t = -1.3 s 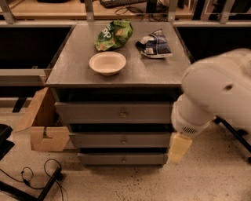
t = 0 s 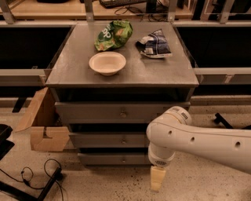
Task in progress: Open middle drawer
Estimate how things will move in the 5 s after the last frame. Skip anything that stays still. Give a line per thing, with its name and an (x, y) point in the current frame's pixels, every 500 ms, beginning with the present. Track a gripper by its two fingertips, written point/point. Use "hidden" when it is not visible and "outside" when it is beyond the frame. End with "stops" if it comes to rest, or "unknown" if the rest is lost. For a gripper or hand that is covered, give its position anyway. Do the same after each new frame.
robot gripper with yellow fingers: (155, 191)/(155, 148) (153, 183)/(153, 146) (150, 175)/(151, 144) (153, 170)/(153, 140) (151, 166)/(152, 137) (149, 162)/(150, 138) (147, 155)/(148, 141) (148, 149)/(148, 143) (148, 148)/(149, 144) stops

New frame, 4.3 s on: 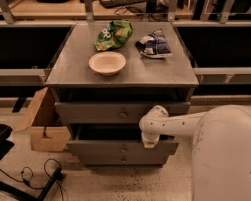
gray wooden drawer with round knob: (123, 141) (123, 141) (123, 141) (123, 141) (123, 141) (123, 142) (123, 144) (123, 147) stops
robot gripper with yellow fingers: (148, 148)/(149, 145) (148, 149)/(149, 145) (148, 149)/(149, 145) (148, 159)/(149, 138) (149, 163)/(149, 135) (150, 166)/(150, 142) (151, 163)/(151, 151) (151, 163)/(151, 155) (152, 163)/(151, 157) (151, 163)/(151, 156) (150, 169)/(150, 151)

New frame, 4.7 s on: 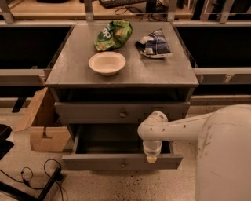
gray wooden drawer with round knob: (123, 148) (123, 148) (123, 148) (123, 148) (123, 149) (123, 151) (123, 152) (123, 153) stops
robot gripper with yellow fingers: (151, 163)/(151, 156) (150, 172)/(150, 148) (151, 178)/(151, 147) (152, 186)/(153, 154) (153, 185)/(154, 163) (154, 179)/(154, 168) (154, 177)/(154, 171) (155, 178)/(155, 172) (155, 179)/(155, 174) stops

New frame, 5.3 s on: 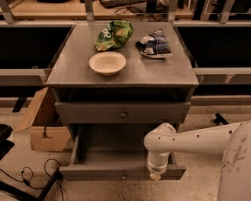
robot gripper with yellow fingers: (155, 180)/(155, 175) (155, 180)/(155, 175) (155, 181)/(155, 175) (155, 181)/(155, 175) (155, 180)/(155, 175) (153, 189)/(154, 169) (151, 198)/(153, 162) (154, 195)/(155, 156) (160, 189)/(160, 145) (167, 183)/(165, 134) (165, 187)/(163, 140)

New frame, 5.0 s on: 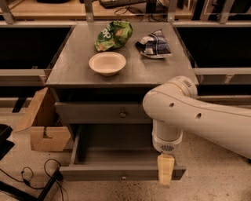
robot gripper with yellow fingers: (165, 187)/(163, 140) (163, 190)/(162, 151) (160, 182)/(159, 155) (157, 181)/(157, 153) (154, 167)/(154, 159) (154, 169)/(154, 164) (158, 179)/(158, 174) (156, 178)/(156, 173) (157, 173)/(157, 168) (157, 166)/(157, 161) (158, 159)/(158, 154)

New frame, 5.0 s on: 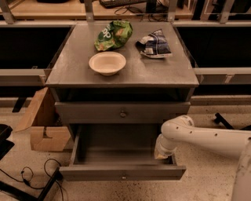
gray wooden drawer with round knob: (123, 154) (123, 154) (123, 155) (123, 156) (123, 156) (123, 156) (123, 156) (123, 160) stops
robot gripper with yellow fingers: (158, 159)/(158, 154) (158, 163)/(157, 159) (157, 166)/(157, 162) (158, 168)/(158, 163) (157, 168)/(157, 163) (157, 168)/(157, 163) (157, 168)/(157, 163) (157, 174)/(155, 152) (163, 172)/(160, 146) (172, 166)/(169, 142) (180, 161)/(178, 138)

